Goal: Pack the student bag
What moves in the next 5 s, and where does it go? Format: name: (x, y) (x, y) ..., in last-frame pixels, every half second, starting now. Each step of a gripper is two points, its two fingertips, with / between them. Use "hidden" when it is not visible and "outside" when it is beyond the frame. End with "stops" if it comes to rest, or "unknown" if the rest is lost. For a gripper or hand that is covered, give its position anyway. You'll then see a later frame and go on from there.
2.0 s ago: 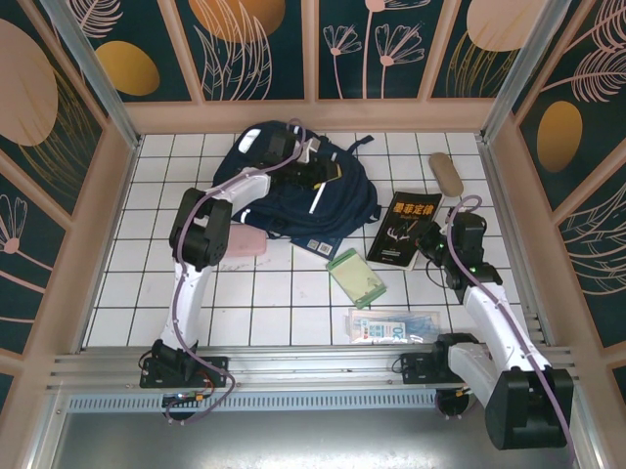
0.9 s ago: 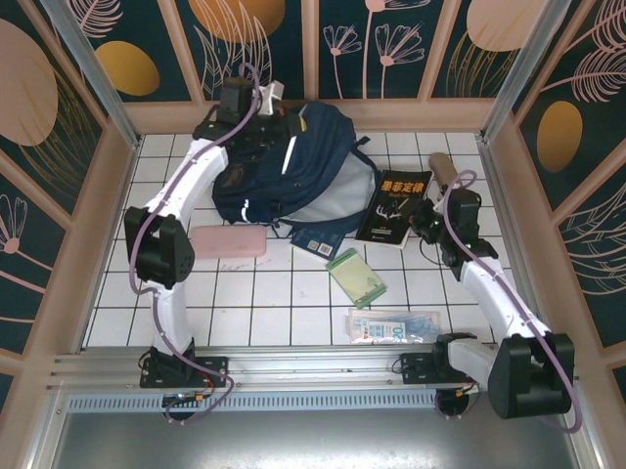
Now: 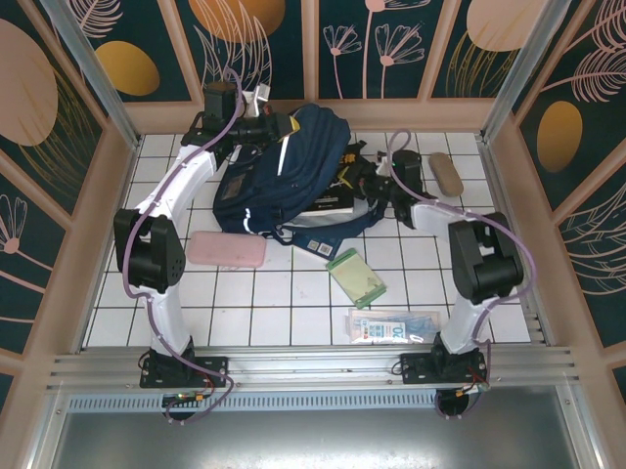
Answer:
navy blue backpack: (294, 176) (294, 175) (295, 174) (295, 174) (294, 172) (292, 171) (290, 169) (284, 169) (284, 177) (286, 186) (285, 182)
robot's left gripper: (296, 126)/(297, 126) (296, 124)/(296, 123) (288, 119)/(289, 119) (286, 120)/(287, 119) (286, 120)/(287, 119) (282, 117)/(282, 117) (275, 114)/(275, 113) (269, 114)/(269, 114) (277, 120)/(288, 113) (295, 208)/(309, 205) (289, 229)/(305, 225)
robot's right gripper: (340, 175)/(341, 178) (298, 163)/(300, 166) (267, 156)/(280, 170) (285, 162)/(303, 177) (274, 158)/(286, 170) (283, 162)/(289, 172) (286, 148)/(302, 165) (301, 174)/(317, 184) (348, 190)/(361, 199) (344, 223)/(355, 231) (334, 230)/(345, 238)

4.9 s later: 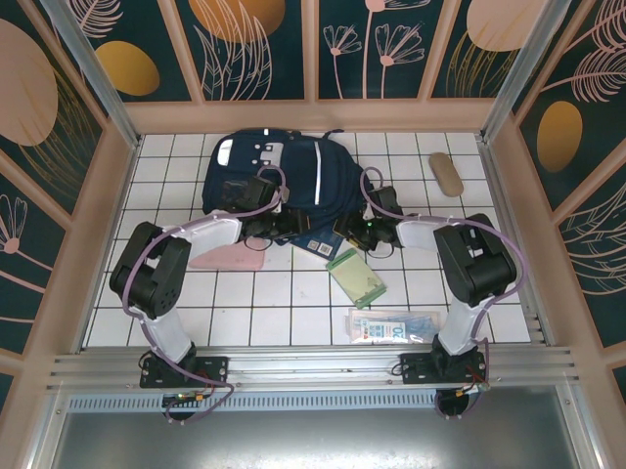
navy blue backpack: (285, 183) (285, 181) (284, 180) (282, 178) (280, 177) (279, 175) (277, 169) stops
blue book with barcode: (326, 224) (325, 222) (321, 216) (317, 218) (314, 220) (310, 222) (310, 222) (310, 222) (310, 222) (314, 222) (317, 222)
robot's left gripper: (289, 229)/(305, 225) (294, 228)/(307, 225) (297, 230)/(306, 226) (301, 232)/(307, 230) (295, 237)/(308, 232) (273, 231)/(291, 226) (270, 221)/(290, 216) (263, 210)/(285, 205) (272, 231)/(293, 227) (281, 231)/(302, 227) (290, 233)/(308, 228)
robot's right gripper: (336, 230)/(347, 238) (333, 225)/(342, 236) (333, 219)/(338, 230) (322, 226)/(326, 236) (328, 223)/(332, 230) (337, 216)/(343, 221) (334, 224)/(342, 229) (337, 228)/(346, 233) (334, 230)/(343, 235) (329, 236)/(340, 243) (325, 230)/(335, 240)

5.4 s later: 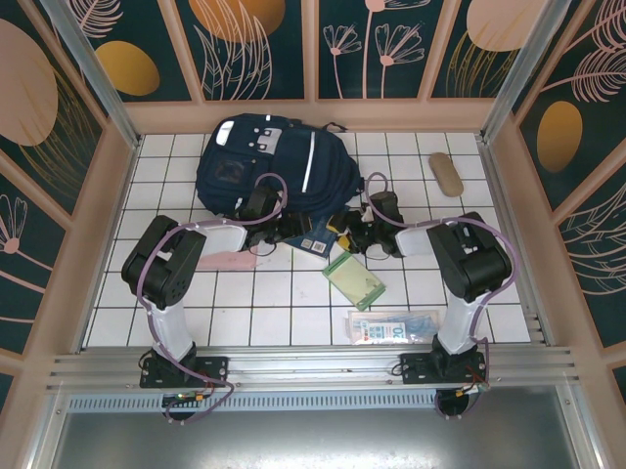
blue book with barcode: (320, 223) (313, 218) (308, 214) (325, 218) (329, 219) (330, 212) (328, 208) (325, 210) (325, 217) (329, 226) (376, 224)
robot's left gripper: (291, 234)/(309, 227) (291, 234)/(309, 228) (293, 235)/(310, 229) (308, 246)/(324, 240) (309, 256)/(325, 250) (290, 230)/(306, 219) (308, 218)/(316, 205) (317, 207)/(318, 206) (315, 216)/(316, 215) (319, 222)/(320, 222) (303, 153)/(321, 149)
robot's right gripper: (327, 225)/(335, 238) (326, 216)/(331, 229) (320, 210)/(324, 222) (318, 226)/(324, 237) (326, 237)/(327, 239) (338, 223)/(339, 226) (329, 224)/(330, 225) (328, 225)/(330, 227) (343, 217)/(347, 222) (337, 224)/(338, 224) (387, 219)/(388, 221)

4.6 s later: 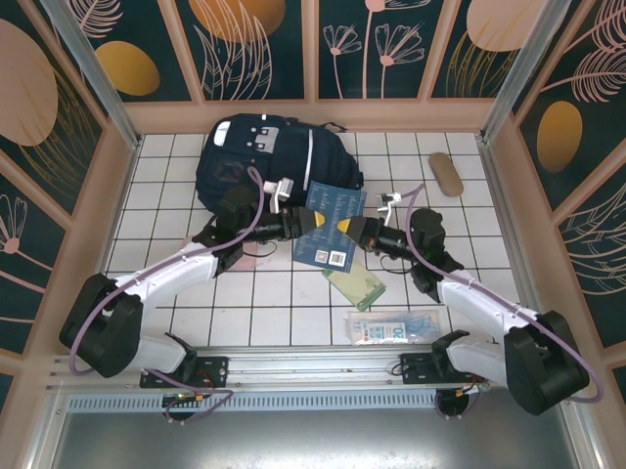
navy blue backpack: (278, 167) (278, 167) (278, 167) (278, 167) (280, 165) (283, 161) (287, 161) (291, 174) stops
blue book with barcode: (330, 227) (387, 224) (391, 217) (390, 215) (391, 212) (393, 210) (389, 201) (362, 166) (338, 179) hidden hidden
robot's left gripper: (317, 221)/(323, 219) (299, 149)/(318, 143) (298, 154)/(313, 147) (311, 156)/(321, 149) (312, 162)/(319, 159) (310, 158)/(311, 158) (284, 110)/(284, 109) (293, 125)/(294, 124) (296, 123)/(296, 122) (296, 123)/(296, 122) (290, 123)/(290, 122)
robot's right gripper: (340, 224)/(341, 225) (391, 221)/(393, 222) (395, 214)/(397, 216) (394, 214)/(396, 216) (395, 209)/(396, 211) (400, 208)/(401, 210) (397, 201)/(399, 203) (370, 163)/(371, 165) (336, 171)/(336, 173) (297, 165)/(298, 166) (286, 160)/(299, 175)

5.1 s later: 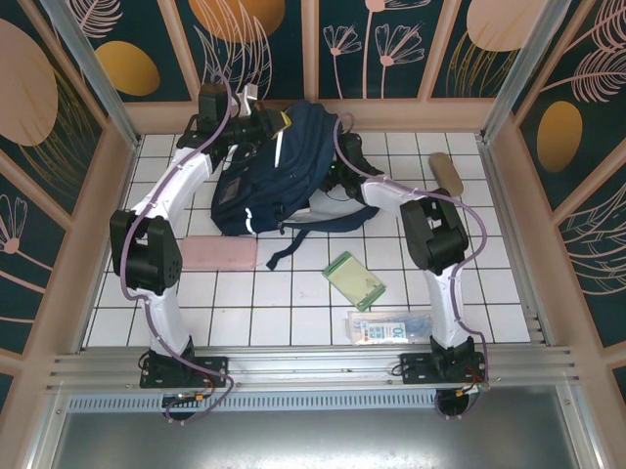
navy blue backpack: (292, 173) (291, 174) (292, 184) (292, 190) stops
robot's left gripper: (286, 121)/(287, 121) (284, 124)/(284, 124) (310, 157)/(317, 154) (321, 234)/(336, 235) (327, 261)/(344, 262) (327, 268)/(344, 269) (327, 268)/(343, 269) (319, 263)/(338, 263) (314, 273)/(331, 267) (323, 271)/(337, 263) (330, 274)/(339, 266)
robot's right gripper: (292, 159)/(307, 174) (322, 167)/(339, 179) (362, 217)/(380, 229) (370, 278)/(385, 294) (366, 280)/(379, 296) (367, 279)/(377, 292) (368, 276)/(372, 281) (370, 277)/(370, 278) (370, 269)/(370, 270) stops

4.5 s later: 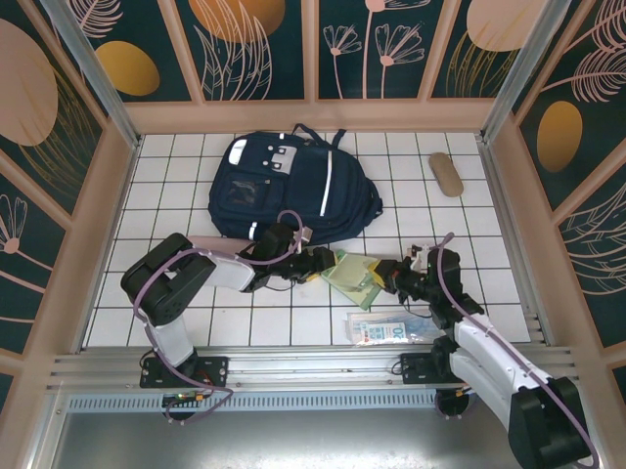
small green notebook: (354, 278) (352, 273) (350, 268) (349, 260) (350, 249) (356, 239) (382, 230) (396, 228) (399, 226) (401, 223) hidden
robot's left gripper: (323, 271)/(337, 263) (330, 274)/(339, 265) (332, 269)/(335, 266) (328, 247)/(331, 245) (328, 241)/(330, 239) (325, 242)/(332, 236) (312, 177)/(329, 170) (322, 182)/(338, 176) (330, 186)/(337, 183) (330, 176)/(330, 176) (309, 140)/(310, 140)
robot's right gripper: (370, 268)/(370, 269) (371, 272)/(371, 272) (372, 274)/(374, 279) (369, 260)/(378, 281) (366, 250)/(367, 262) (370, 254)/(370, 254) (397, 243)/(398, 244) (410, 237)/(411, 238) (411, 235)/(412, 236) (414, 232)/(415, 234) (408, 218)/(409, 219)

